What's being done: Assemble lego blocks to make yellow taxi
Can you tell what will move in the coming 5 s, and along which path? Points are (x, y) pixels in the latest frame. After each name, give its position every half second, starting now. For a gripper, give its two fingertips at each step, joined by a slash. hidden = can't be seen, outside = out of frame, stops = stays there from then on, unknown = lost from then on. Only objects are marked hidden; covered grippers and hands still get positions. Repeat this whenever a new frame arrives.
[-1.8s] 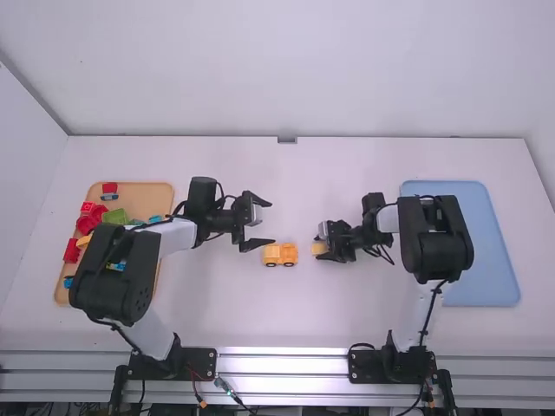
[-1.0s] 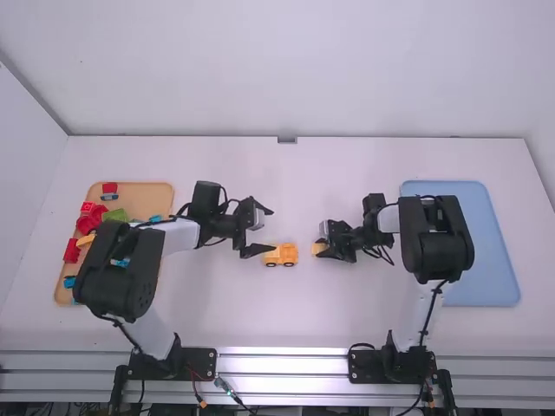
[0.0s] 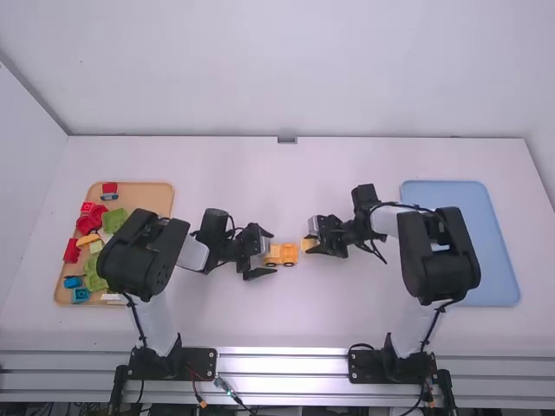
small yellow block: (310, 244) (297, 249) (292, 248) (288, 247) stops
robot's right gripper: (306, 250)/(305, 240) (295, 254)/(293, 244) (288, 252)/(287, 242) (286, 251)/(286, 241) (285, 252)/(285, 242) (286, 252)/(286, 243) (288, 251)/(288, 242) (285, 253)/(285, 243) (283, 258)/(283, 240) (286, 257)/(285, 231) (288, 243)/(288, 243)

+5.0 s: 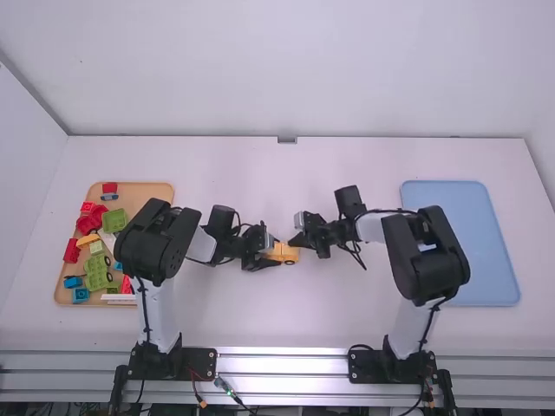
robot's left gripper: (279, 243)/(280, 262) (279, 244)/(280, 263) (279, 243)/(280, 262) (278, 241)/(280, 261) (278, 236)/(280, 267) (252, 218)/(262, 247) (169, 197)/(195, 215) (98, 219)/(128, 195) (78, 240)/(100, 209) (70, 259)/(88, 227) (76, 257)/(92, 230)
robot's right gripper: (288, 243)/(288, 243) (284, 249)/(284, 249) (283, 249)/(283, 249) (283, 244)/(283, 244) (287, 233)/(294, 201) (290, 231)/(299, 199) (289, 224)/(298, 192) stops

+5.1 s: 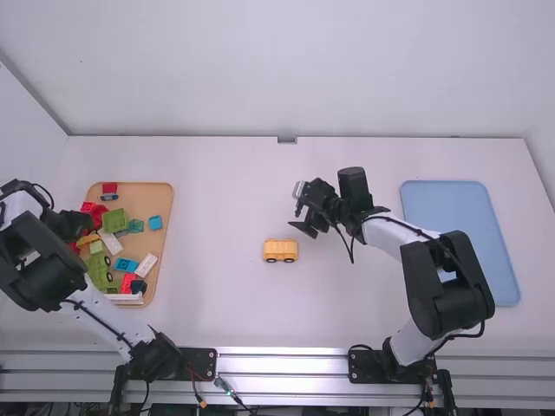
robot's left gripper: (76, 256)/(91, 230) (79, 257)/(93, 234) (78, 256)/(91, 234) (79, 249)/(91, 228) (88, 250)/(98, 234) (85, 257)/(95, 243) (86, 261)/(96, 239) (93, 259)/(94, 244) (96, 264)/(90, 242) (94, 262)/(89, 246) (93, 256)/(91, 252)

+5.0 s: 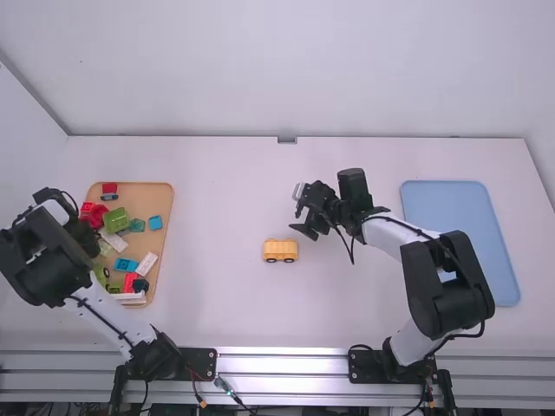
curved yellow roof block: hidden hidden hidden hidden hidden hidden hidden hidden hidden (226, 182) (238, 183)
robot's left gripper: (93, 256)/(91, 252) (97, 268)/(88, 241) (97, 268)/(83, 247) (98, 268)/(90, 261) (96, 267)/(91, 263) (92, 262)/(89, 258) (81, 253)/(79, 247) (82, 213)/(84, 206) (142, 171)/(149, 167) (216, 182)/(222, 184) (236, 183)/(242, 187)
robot's right gripper: (290, 224)/(301, 193) (290, 225)/(301, 193) (290, 225)/(301, 193) (290, 225)/(301, 193) (290, 224)/(301, 193) (290, 225)/(301, 193) (290, 224)/(301, 192) (281, 200)/(300, 174) (283, 180)/(303, 160) (275, 175)/(291, 156) (265, 178)/(273, 166)

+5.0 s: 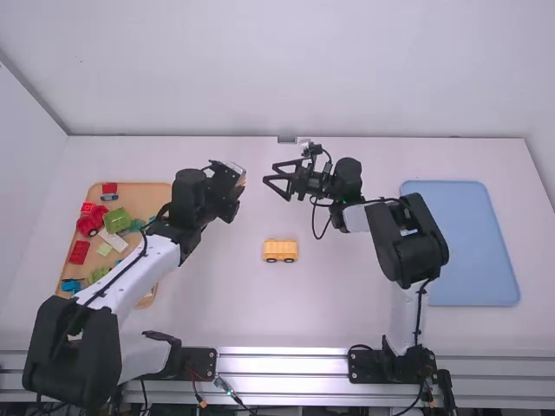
curved yellow roof block: (238, 183) (249, 180) (251, 179) (253, 179) (255, 179) (255, 178) (257, 176) (272, 172) (295, 189) (326, 218) (325, 237)
robot's left gripper: (236, 183)/(242, 187) (247, 183)/(252, 187) (250, 183)/(256, 187) (253, 184)/(259, 188) (255, 182)/(261, 185) (255, 181)/(261, 185) (244, 174)/(272, 192) (234, 180)/(263, 195) (212, 175)/(243, 187) (190, 171)/(219, 181) (192, 170)/(221, 181)
robot's right gripper: (265, 178)/(273, 166) (259, 182)/(266, 171) (251, 183)/(259, 173) (251, 181)/(258, 173) (253, 178)/(258, 173) (253, 177)/(258, 173) (255, 173)/(259, 169) (270, 162)/(275, 160) (287, 183)/(294, 178) (316, 217)/(319, 209) (318, 238)/(320, 229)

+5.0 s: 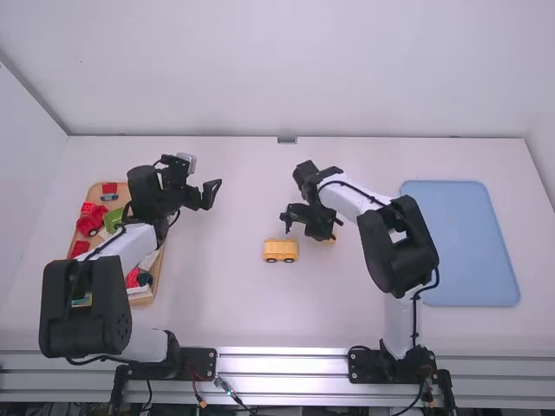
curved yellow roof block: (325, 237) hidden hidden (326, 251) stops
robot's left gripper: (192, 170)/(221, 181) (192, 169)/(221, 180) (192, 170)/(221, 181) (193, 170)/(221, 181) (193, 171)/(221, 182) (193, 174)/(222, 184) (228, 189)/(243, 217) (266, 209)/(268, 245) (271, 215)/(271, 250) (272, 210)/(273, 245) (272, 211)/(273, 246)
robot's right gripper: (318, 238)/(320, 229) (320, 245)/(321, 235) (319, 250)/(320, 240) (316, 256)/(316, 247) (316, 255)/(315, 238) (310, 259)/(309, 227) (312, 234)/(318, 200) (310, 252)/(315, 218) (319, 260)/(325, 228) (318, 258)/(320, 242) (319, 257)/(321, 245)

